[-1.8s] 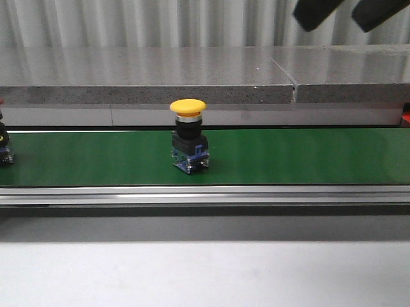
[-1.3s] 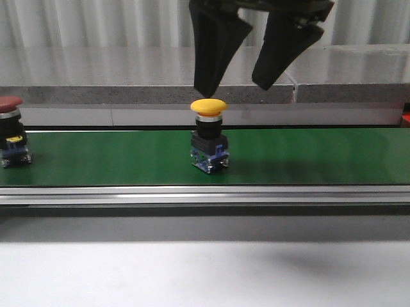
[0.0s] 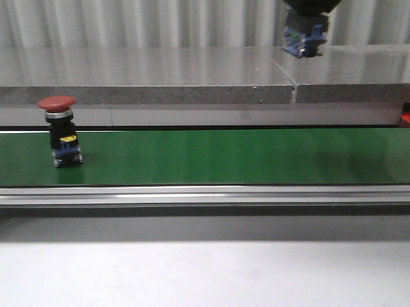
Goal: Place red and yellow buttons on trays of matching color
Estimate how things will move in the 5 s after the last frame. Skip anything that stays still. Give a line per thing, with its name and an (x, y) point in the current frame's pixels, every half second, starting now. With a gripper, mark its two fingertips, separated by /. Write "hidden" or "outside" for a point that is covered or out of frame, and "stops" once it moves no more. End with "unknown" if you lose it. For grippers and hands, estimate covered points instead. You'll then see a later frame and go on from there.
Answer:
red mushroom push button: (61, 131) (83, 131) (102, 131) (120, 130) (140, 130) (157, 130) (175, 130) (194, 130) (215, 130) (235, 129) (256, 129)
robot's right gripper: (305, 4)/(332, 7) outside outside outside outside outside outside outside outside outside outside

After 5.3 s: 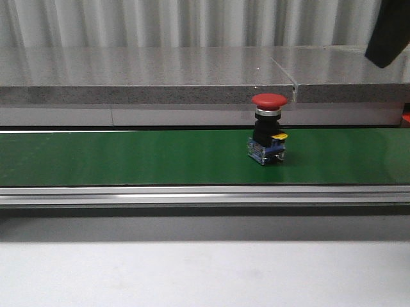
red mushroom push button: (268, 129) (284, 129) (307, 111) (330, 94) hidden hidden hidden hidden hidden hidden hidden
robot's right gripper: (394, 62)/outside (332, 100)/(363, 100) (301, 115)/(325, 115) (314, 93)/(334, 94) outside outside outside outside outside outside outside

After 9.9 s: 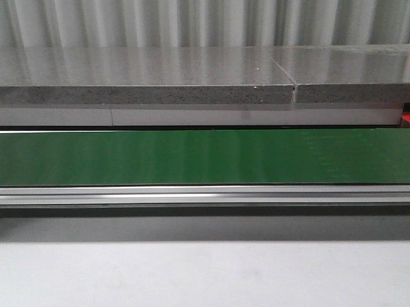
yellow mushroom push button: hidden hidden hidden hidden hidden hidden hidden (0, 143) (7, 142) (19, 140) (31, 137)

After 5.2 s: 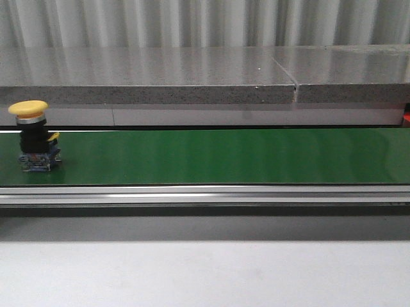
yellow mushroom push button: (35, 136) (55, 136) (74, 136) (96, 136) (116, 136) (138, 135) (157, 135) (177, 135) (197, 134) (207, 131) (261, 107)
red mushroom push button: hidden hidden hidden hidden hidden hidden (0, 132) (10, 132) (27, 131) (46, 131) (67, 131)
robot's right gripper: outside outside outside outside outside outside outside/(337, 3) (208, 59)/(251, 61) (198, 116)/(237, 112) (205, 117)/(228, 115) (206, 68)/(233, 71)

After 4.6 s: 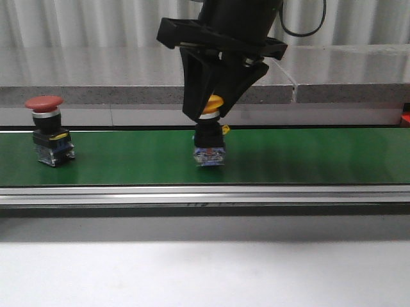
yellow mushroom push button: (209, 130) (273, 101) (338, 71) hidden hidden hidden hidden hidden hidden hidden hidden
red mushroom push button: (50, 131) (71, 131) (92, 131) (111, 130) (130, 130) (151, 130) (171, 130) (190, 130) (210, 130) (232, 129) (252, 129)
robot's right gripper: (205, 112)/(228, 110) (210, 63)/(238, 66) (312, 46)/(341, 50) outside outside outside outside outside outside outside outside

